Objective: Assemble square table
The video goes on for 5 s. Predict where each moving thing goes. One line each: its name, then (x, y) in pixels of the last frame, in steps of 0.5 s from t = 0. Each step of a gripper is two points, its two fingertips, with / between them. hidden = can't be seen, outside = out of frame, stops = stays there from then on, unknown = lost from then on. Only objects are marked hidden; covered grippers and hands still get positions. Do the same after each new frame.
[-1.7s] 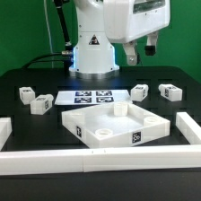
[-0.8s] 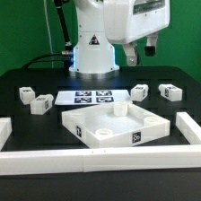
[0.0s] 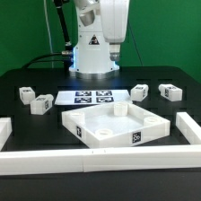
white square tabletop: (115, 124) (115, 124) (115, 124) (115, 124) (112, 124) (111, 123) (111, 122) (111, 122) (119, 125) (135, 129) (145, 132)
gripper: (114, 59)/(114, 51) (116, 70)/(103, 62) (103, 104)/(83, 95) (97, 107)/(76, 98) (84, 113)/(67, 104) (91, 118)/(75, 107) (82, 114)/(80, 112) (81, 114)/(80, 112) (88, 114)/(87, 112) (115, 119)/(114, 117) (120, 118)/(119, 116)

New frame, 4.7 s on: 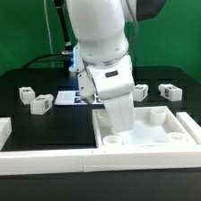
white square tabletop: (143, 131) (146, 132) (148, 133) stops
gripper: (120, 118)/(120, 116) (120, 118)/(119, 116) (128, 120)/(127, 117) (130, 125)/(126, 109) (130, 127)/(125, 107) (132, 119)/(128, 100) (147, 95)/(150, 77) (147, 95)/(159, 78) (171, 85)/(193, 75) (169, 84)/(193, 76) (164, 90)/(184, 82)

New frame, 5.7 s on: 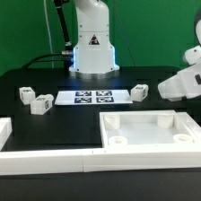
white table leg: (171, 92) (171, 92) (171, 92) (171, 92) (171, 92) (171, 92) (171, 92) (171, 92) (171, 92) (170, 92) (172, 83)
gripper: (171, 88)/(190, 80) (173, 86)/(192, 78) (171, 73)/(190, 65) (163, 78)/(182, 71) (163, 76)/(182, 69) (166, 82)/(187, 80) (166, 92)/(187, 88) (161, 94)/(182, 90) (166, 93)/(178, 90) (167, 93)/(176, 91) (171, 79)/(180, 77)

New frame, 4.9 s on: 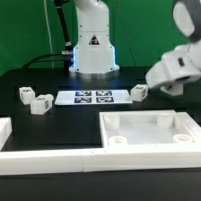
white table leg: (172, 87) (171, 69) (174, 55) (184, 46) (189, 41) (191, 42) (192, 42) (184, 51) (180, 61) (179, 74) (178, 88)
gripper: (169, 86)/(178, 85) (166, 55)/(177, 54) (169, 51)/(181, 50) (179, 33)/(192, 32) (198, 37)/outside outside (183, 34)/(198, 32) (180, 35)/(195, 34) (169, 57)/(184, 55) (169, 57)/(184, 55) (167, 80)/(183, 77)

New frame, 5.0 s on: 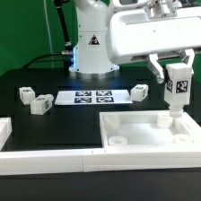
white table leg: (178, 88) (183, 102) (185, 112) (184, 117) (184, 119) (182, 119) (181, 119) (181, 119) (183, 119) (185, 119) (184, 119)
gripper: (167, 80)/(183, 77) (172, 97)/(188, 94) (175, 104)/(191, 101) (174, 110)/(190, 107) (173, 112)/(189, 109) (163, 114)/(198, 108) (163, 114)/(198, 108) (155, 112)/(192, 104) (169, 115)/outside (178, 112)/(197, 108) (174, 113)/(192, 112)

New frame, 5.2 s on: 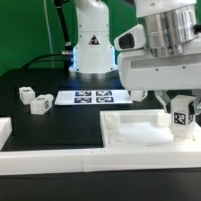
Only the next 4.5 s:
white table leg: (183, 120) (184, 121) (185, 121) (186, 121) (187, 121) (186, 121) stops
gripper: (174, 113)/(191, 113) (178, 112)/(189, 115) (172, 111)/outside (168, 114)/outside (175, 115)/outside (178, 113)/(198, 111) (175, 113)/(190, 115) (178, 111)/(192, 115) (171, 113)/outside (171, 114)/outside

